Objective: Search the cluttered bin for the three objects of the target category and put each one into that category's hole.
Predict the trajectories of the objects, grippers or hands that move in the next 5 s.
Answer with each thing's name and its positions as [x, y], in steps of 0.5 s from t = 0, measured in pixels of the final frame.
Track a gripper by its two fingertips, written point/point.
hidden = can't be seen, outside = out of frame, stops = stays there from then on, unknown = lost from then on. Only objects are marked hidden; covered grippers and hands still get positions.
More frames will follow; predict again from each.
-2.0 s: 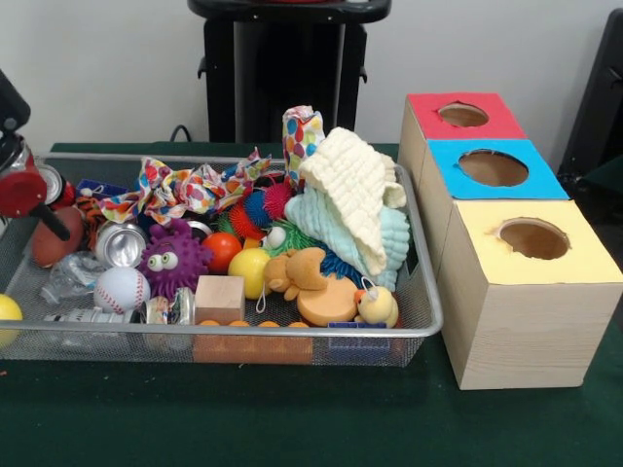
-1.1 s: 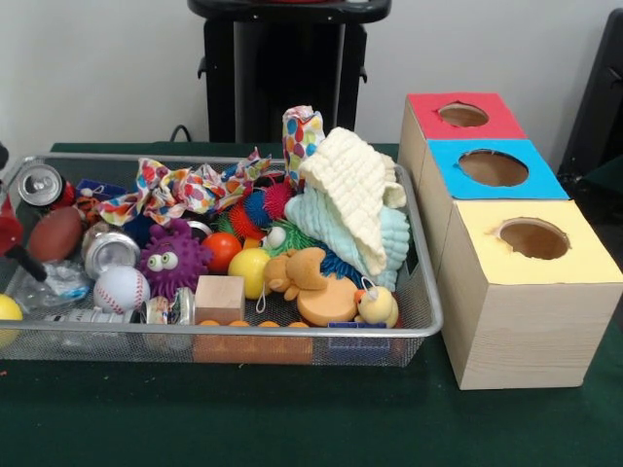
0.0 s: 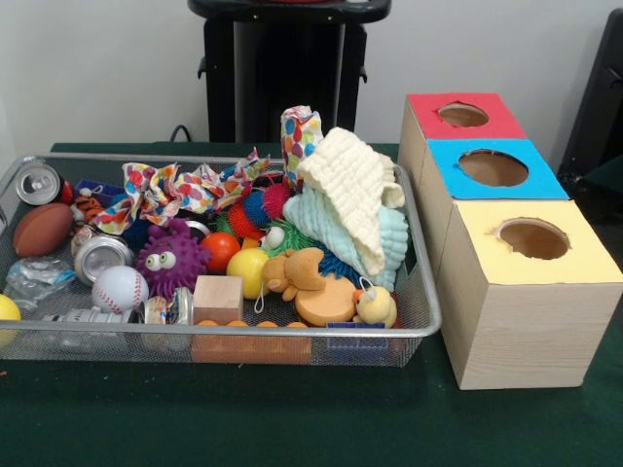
crushed clear plastic bottle: [39, 280] [39, 280] [39, 280] [40, 278] [46, 276] [56, 273] [83, 266] [106, 260] [113, 258] stops
crushed silver can: [102, 258] [102, 258] [102, 258] [102, 258] [105, 257] [114, 253] [127, 241] [136, 233] stops
robot gripper: outside outside outside [18, 287]/[10, 269] [29, 285]/[23, 263] [51, 275]/[45, 255] [80, 267]/[74, 246] [102, 252]/[98, 242] [107, 248]/[106, 243] [107, 248]/[107, 243] [92, 241]/[93, 236]

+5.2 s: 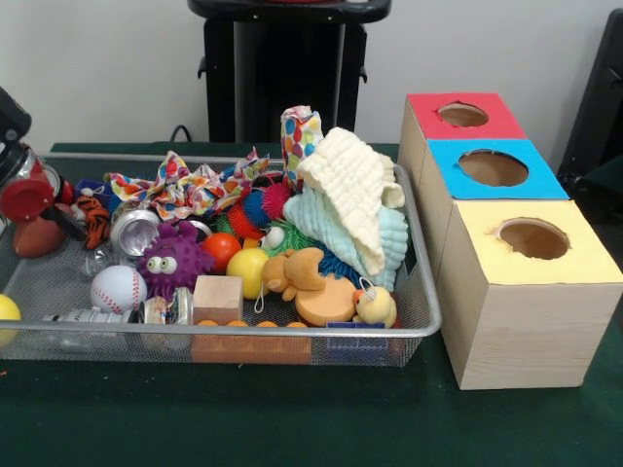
robot gripper: [83, 236]/[84, 232] [35, 201]/[36, 197] [48, 196]/[49, 192] [77, 202]/[78, 198] [91, 214]/[91, 210] [86, 230]/[87, 226] [82, 236]/[83, 232] [73, 239]/[74, 234] [66, 241]/[68, 237] [67, 243]/[69, 238] [71, 245]/[72, 240]

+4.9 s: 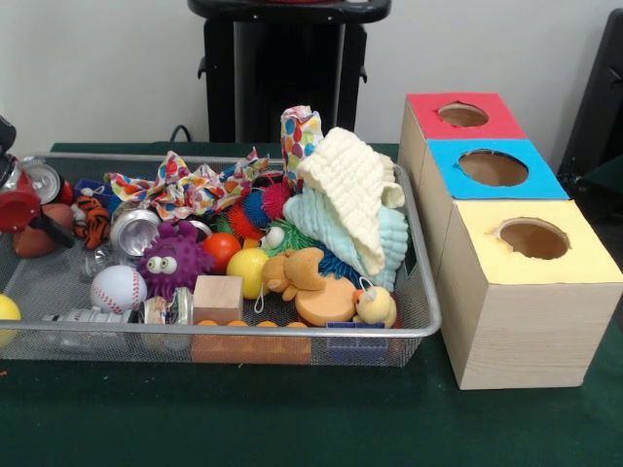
crushed clear plastic bottle: [111, 258] [111, 258] [111, 258] [110, 259] [105, 263] [104, 261] [100, 259] [78, 271] stops
robot gripper: [71, 244]/[72, 239] [73, 247]/[74, 242] [71, 261]/[72, 256] [78, 273]/[79, 266] [82, 283]/[75, 261] [81, 278]/[74, 257] [67, 264]/[59, 244] [32, 257]/[24, 237] [31, 265]/[25, 245] [33, 265]/[31, 246] [84, 253]/[82, 237]

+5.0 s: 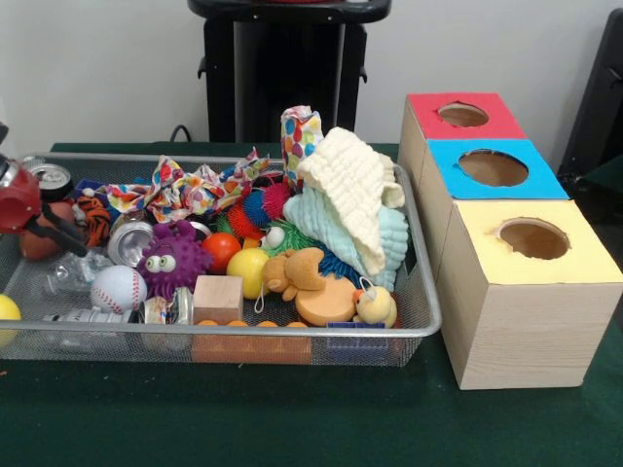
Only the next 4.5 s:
crushed clear plastic bottle: [78, 271] [77, 271] [47, 286] [27, 286] [25, 285] [25, 285] [25, 285] [25, 285] [25, 285] [37, 268]
robot gripper: [84, 253]/[82, 237] [106, 260]/[103, 245] [67, 285]/[61, 266] [38, 291]/[26, 270] [31, 291]/[20, 270] [32, 294]/[21, 271] [29, 298]/[20, 272] [18, 302]/[17, 271] [15, 304]/[18, 271] [29, 274]/[31, 244]

